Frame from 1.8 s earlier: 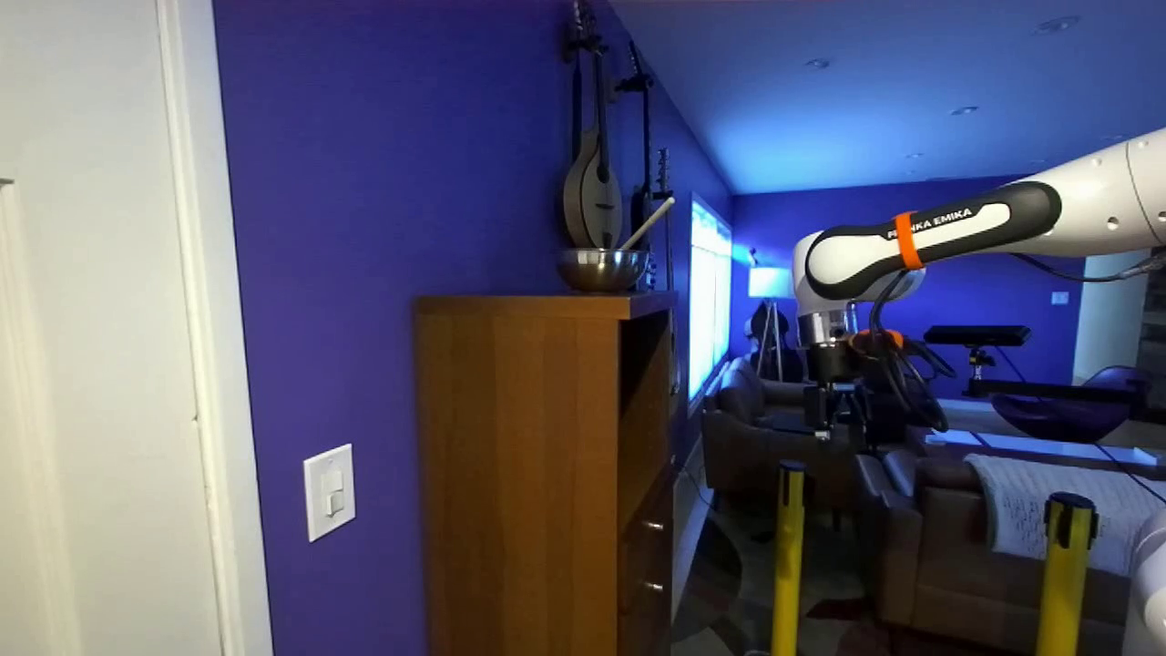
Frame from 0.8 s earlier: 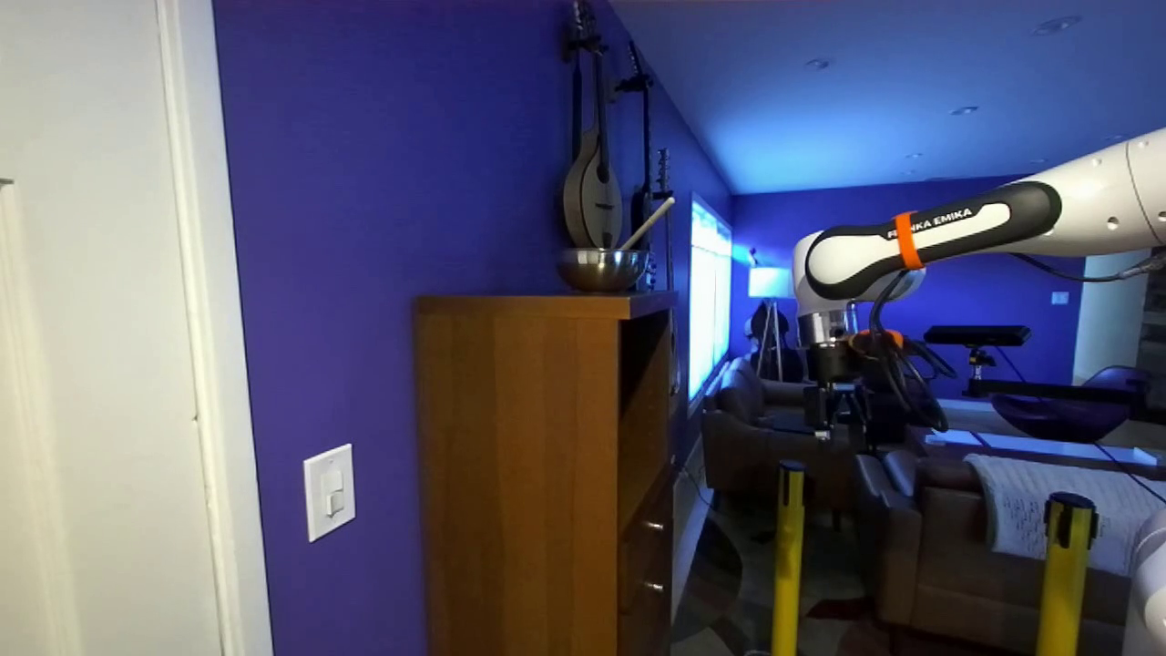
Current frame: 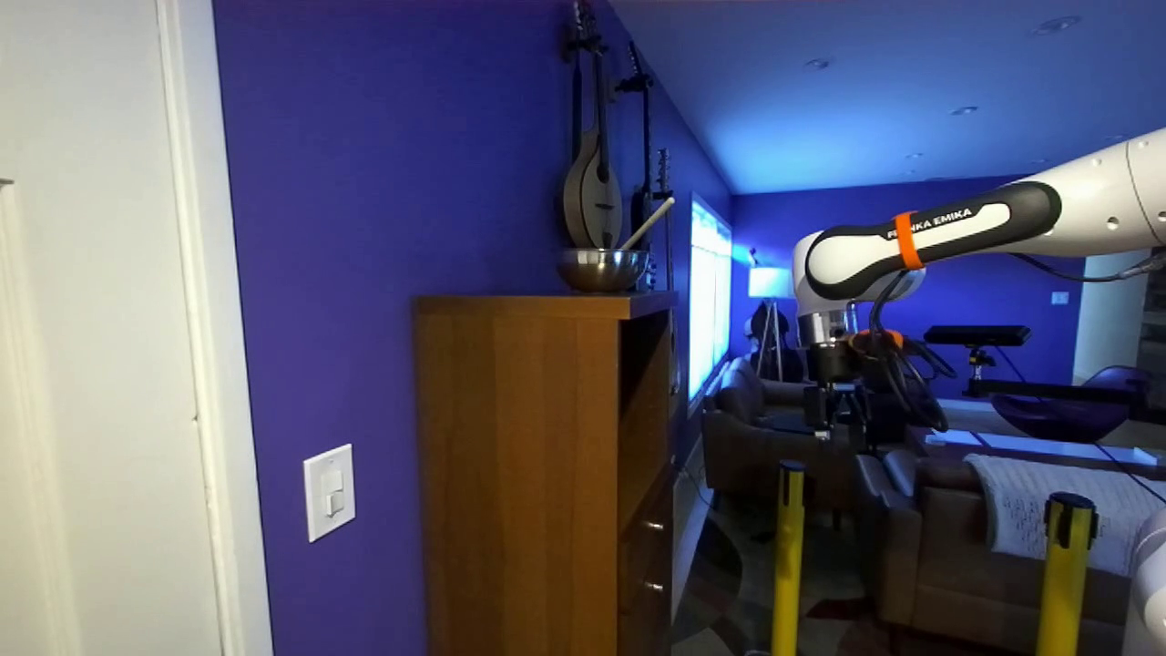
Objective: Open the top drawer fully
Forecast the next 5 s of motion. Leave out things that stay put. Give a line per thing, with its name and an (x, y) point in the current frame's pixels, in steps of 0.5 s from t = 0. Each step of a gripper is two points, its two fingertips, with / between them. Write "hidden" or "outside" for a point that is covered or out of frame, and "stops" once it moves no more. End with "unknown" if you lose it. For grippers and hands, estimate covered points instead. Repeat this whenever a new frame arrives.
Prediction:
gripper: (859, 450)/(830, 457) (859, 450)/(830, 457) (859, 450)/(830, 457) (854, 451)/(828, 459) (788, 478)/(772, 491) (735, 490)/(721, 505) (707, 500)/(695, 520) (702, 502)/(691, 523) (685, 510)/(675, 533) (675, 508)/(665, 529) (668, 518)/(660, 534)

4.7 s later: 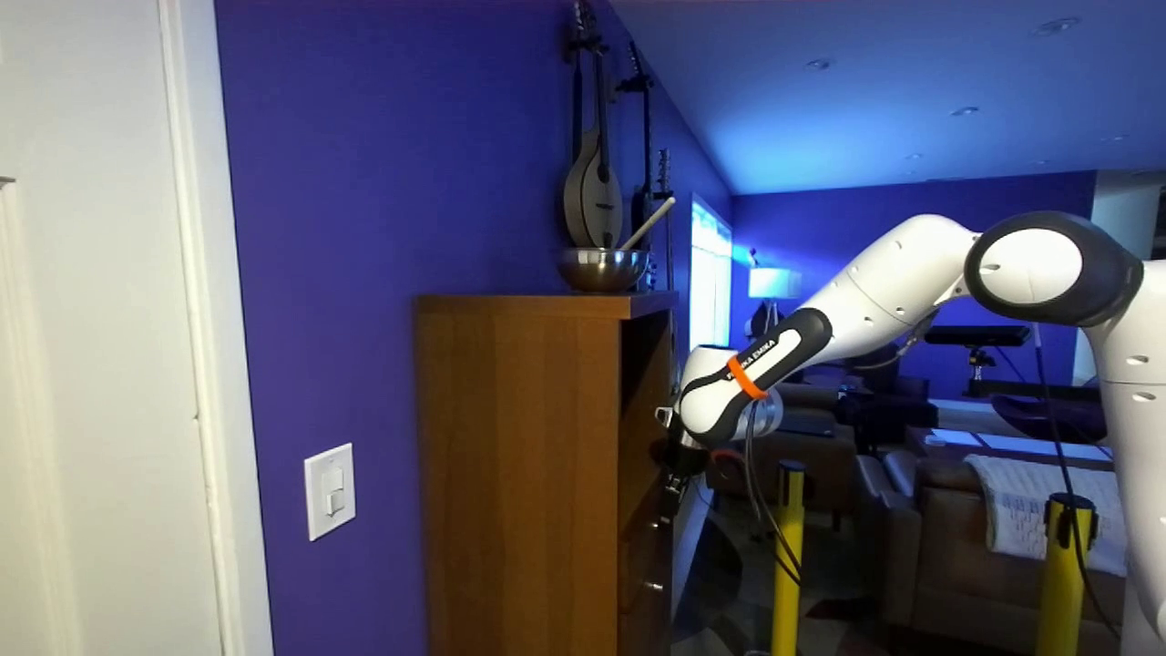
wooden drawer with metal knob: (590, 521) (590, 521) (590, 521) (590, 521) (593, 521) (607, 525) (632, 530) (657, 535) (673, 540) stops
gripper: (672, 512)/(663, 531) (664, 520)/(657, 534) (663, 522)/(657, 534) (662, 528)/(660, 533) (664, 529)/(663, 532) (679, 530)/(678, 534) (708, 536)/(707, 539) (739, 541)/(739, 545) (758, 544)/(758, 548) (790, 540)/(790, 555) (793, 506)/(793, 527)

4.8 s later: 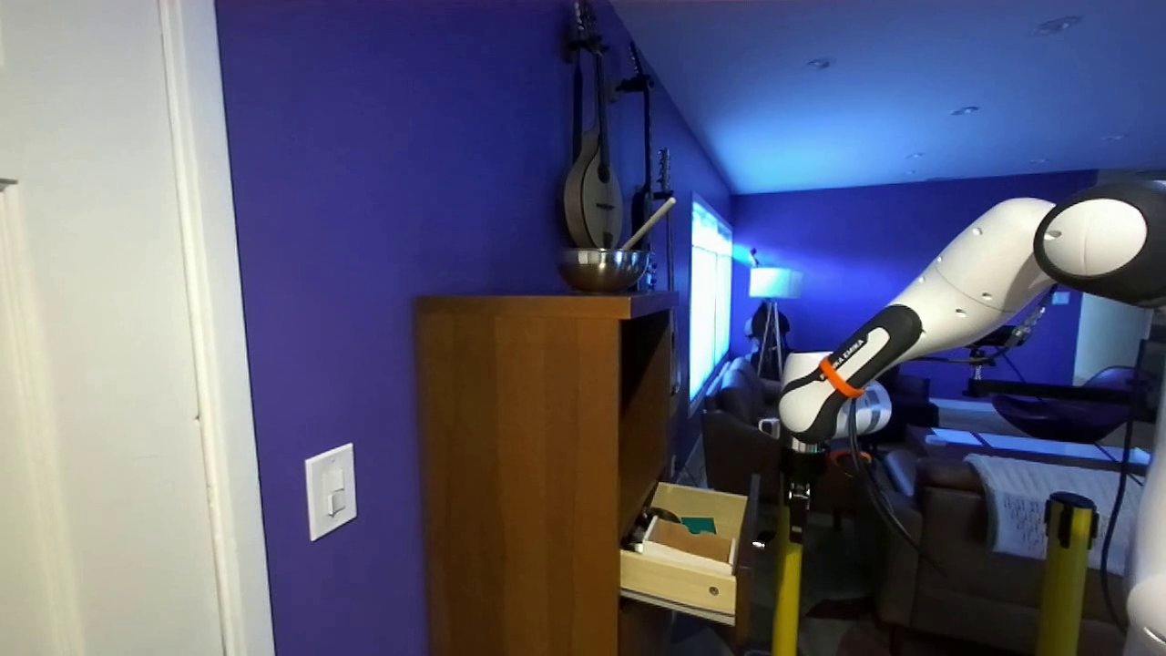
wooden drawer with metal knob: (678, 541) (678, 541) (678, 541) (678, 541) (679, 541) (680, 541) (684, 542) (693, 544) (702, 546) stops
gripper: (796, 520)/(796, 541) (782, 485)/(781, 504) (739, 483)/(736, 501) (705, 482)/(700, 504) (713, 499)/(709, 523) (731, 504)/(728, 528) (747, 509)/(745, 533) (761, 510)/(760, 534) (770, 507)/(769, 532) (764, 500)/(760, 523) (750, 471)/(740, 488)

